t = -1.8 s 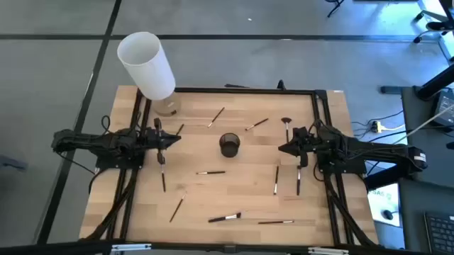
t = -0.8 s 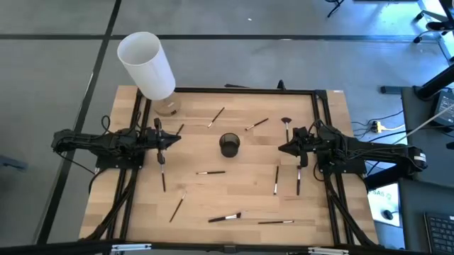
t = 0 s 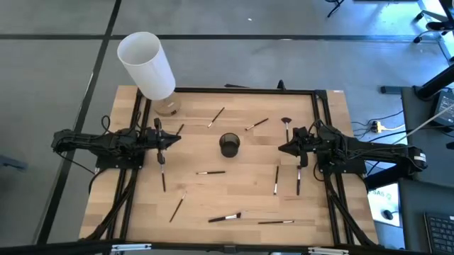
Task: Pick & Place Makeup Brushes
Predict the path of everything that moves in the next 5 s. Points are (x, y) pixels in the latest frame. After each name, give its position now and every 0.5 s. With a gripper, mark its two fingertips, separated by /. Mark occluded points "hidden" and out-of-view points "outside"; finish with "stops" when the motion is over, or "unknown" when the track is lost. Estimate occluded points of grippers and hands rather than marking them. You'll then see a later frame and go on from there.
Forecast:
fan makeup brush: (287, 131) (287, 131) (287, 131) (287, 131) (287, 131) (287, 131) (287, 131) (287, 131) (288, 132) (272, 123) (268, 121)
robot's left gripper: (181, 137)/(181, 138) (181, 137)/(181, 138) (181, 137)/(181, 138) (181, 137)/(181, 138) (180, 131)/(180, 131) (164, 108)/(164, 108) (161, 105)/(161, 105) (163, 105)/(163, 105) (168, 102)/(168, 102) (180, 106)/(180, 106) (187, 106)/(189, 108)
robot's right gripper: (278, 150)/(278, 150) (278, 150)/(278, 150) (277, 142)/(277, 141) (280, 127)/(280, 127) (286, 116)/(287, 115) (285, 123)/(290, 122) (283, 124)/(288, 123) (284, 129)/(288, 128) (285, 129)/(286, 128) (264, 104)/(264, 104) (254, 109)/(255, 109)

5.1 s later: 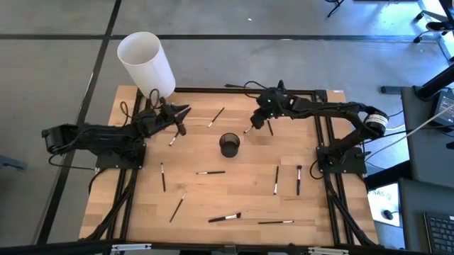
fan makeup brush: (268, 121) (267, 122) (266, 122) (259, 122) (243, 122) (232, 125) (230, 132) (227, 140) stops
robot's right gripper: (255, 110)/(256, 109) (262, 107)/(267, 104) (264, 114)/(268, 112) (266, 110)/(267, 110) (246, 95)/(246, 95) (231, 119)/(231, 119) (230, 125)/(231, 122) (230, 115)/(236, 108) (245, 110)/(249, 104) (245, 129)/(245, 123) (245, 134)/(243, 128)

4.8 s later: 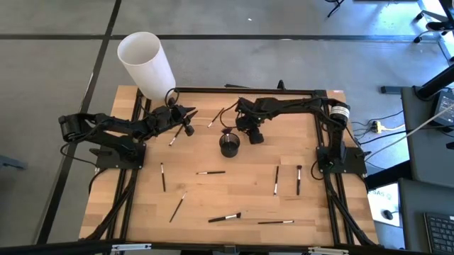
small black makeup brush: (254, 125) (255, 127) (256, 129) (254, 124) (242, 124) (232, 137) (230, 140) stops
robot's right gripper: (246, 133)/(244, 128) (245, 135)/(244, 130) (244, 133)/(244, 132) (241, 117)/(241, 117) (225, 114)/(225, 114) (224, 126)/(225, 124) (224, 116)/(226, 114) (222, 95)/(223, 91) (207, 116)/(206, 111) (207, 129)/(205, 124) (208, 129)/(207, 126)

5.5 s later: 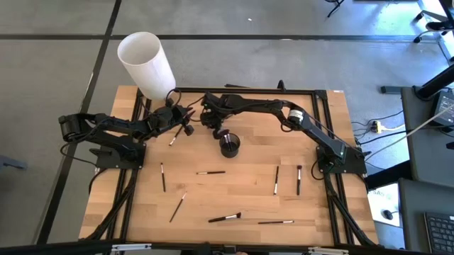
thin black makeup brush: hidden (199, 102) (203, 117) (201, 121) (203, 121) (202, 118) (202, 115) (209, 114) (221, 114) (221, 130) (220, 132)
robot's left gripper: (193, 108)/(195, 111) (193, 109)/(195, 112) (193, 110)/(195, 112) (192, 112)/(194, 115) (193, 117)/(195, 121) (189, 120)/(191, 124) (188, 123)/(189, 123) (196, 116)/(196, 116) (205, 112)/(205, 112) (211, 124)/(211, 124) (210, 127)/(210, 127)
robot's right gripper: (208, 127)/(208, 127) (202, 106)/(202, 106) (208, 101)/(208, 101) (214, 107)/(214, 107) (217, 117)/(217, 117) (222, 131)/(222, 131) (235, 142)/(235, 142) (238, 130)/(238, 129) (241, 127)/(241, 126) stops

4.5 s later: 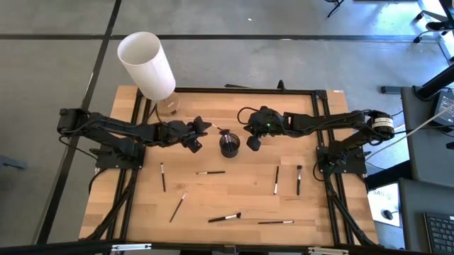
thin black makeup brush: (221, 130) (220, 132) (224, 141) (226, 145) stops
black and silver makeup brush: hidden (177, 135) (177, 135) (177, 135) hidden hidden (177, 135) (179, 133) (192, 128) (205, 122) (214, 129)
robot's left gripper: (211, 124)/(211, 124) (210, 127)/(210, 127) (210, 127)/(209, 127) (209, 112)/(210, 115) (193, 116)/(194, 119) (171, 141)/(174, 144) (169, 141)/(174, 145) (167, 144)/(170, 147) (170, 142)/(170, 142) (189, 120)/(189, 120) (208, 118)/(208, 118)
robot's right gripper: (244, 127)/(244, 127) (244, 127)/(244, 126) (244, 127)/(244, 126) (247, 120)/(247, 119) (252, 101)/(253, 100) (254, 90)/(258, 86) (253, 95)/(256, 91) (253, 101)/(256, 97) stops

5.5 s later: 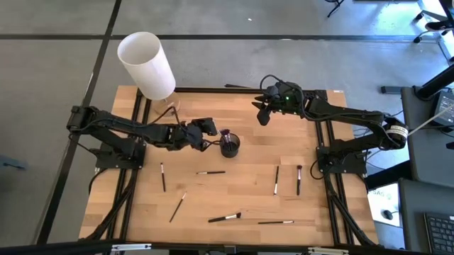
slim black makeup brush: (211, 173) (211, 173) (211, 173) (211, 173) (211, 173) (211, 173) (211, 173) (211, 173) (211, 173) (215, 164) (221, 149)
robot's left gripper: (212, 119)/(211, 119) (214, 116)/(214, 117) (182, 148)/(183, 149) (163, 157)/(168, 162) (154, 162)/(162, 166) (159, 165)/(162, 167) (192, 162)/(192, 165) (195, 170)/(195, 173) (198, 173)/(197, 175) (195, 165)/(195, 165) (206, 139)/(206, 139)

